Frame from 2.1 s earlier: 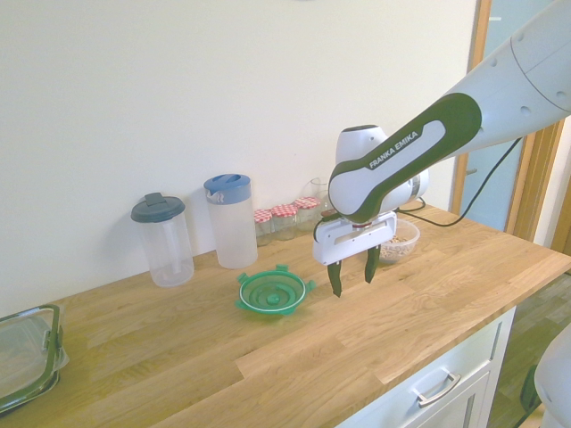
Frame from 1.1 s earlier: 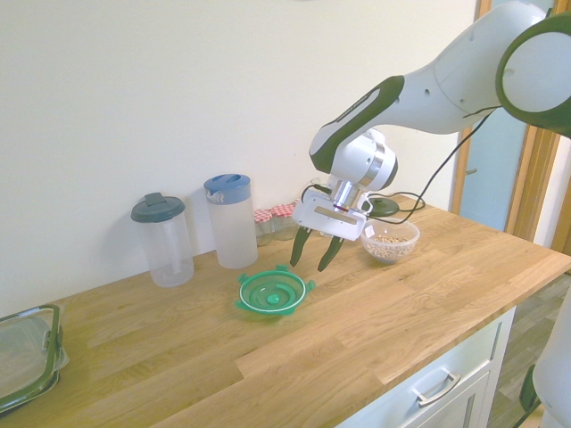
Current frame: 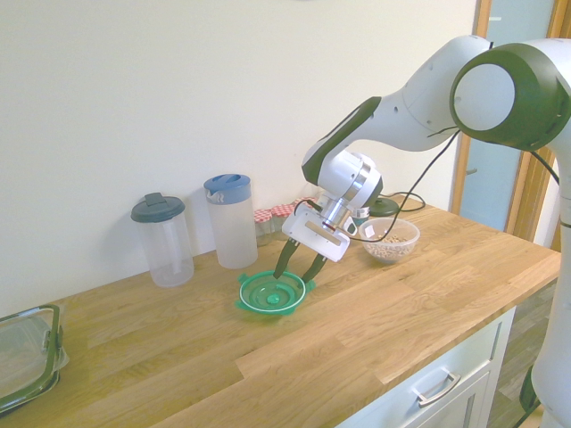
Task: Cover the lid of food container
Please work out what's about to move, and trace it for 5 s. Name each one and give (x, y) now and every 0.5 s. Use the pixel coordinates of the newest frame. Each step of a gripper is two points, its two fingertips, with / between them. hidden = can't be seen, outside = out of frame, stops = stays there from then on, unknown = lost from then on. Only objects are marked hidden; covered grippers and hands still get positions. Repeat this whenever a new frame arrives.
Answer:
round green lid: (273, 292) (265, 296) (259, 300) (257, 301) (255, 301) (264, 286) (292, 248) (342, 197) (366, 170) (379, 172) (388, 183)
robot gripper: (276, 277)/(302, 284) (262, 280)/(290, 286) (259, 284)/(283, 292) (268, 296)/(285, 299) (273, 298)/(281, 299) (283, 279)/(288, 279) (308, 234)/(314, 232) (349, 179)/(354, 175) (368, 153)/(371, 149) (377, 159)/(379, 155) (382, 176)/(384, 172)

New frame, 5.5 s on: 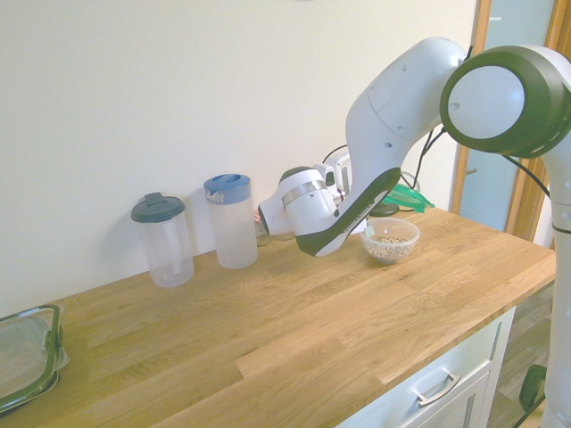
round green lid: (398, 195) (395, 200) (387, 205) (389, 207) (392, 209) (394, 212) (395, 218) (395, 224) (390, 229) (391, 235) (391, 235)
robot gripper: (388, 194)/(389, 191) (384, 199)/(385, 196) (377, 204)/(378, 200) (378, 207)/(379, 202) (381, 211)/(381, 203) (384, 215)/(384, 203) (385, 224)/(384, 203) (386, 234)/(384, 203) (383, 243)/(381, 205) (343, 229)/(363, 197) (316, 229)/(347, 210)

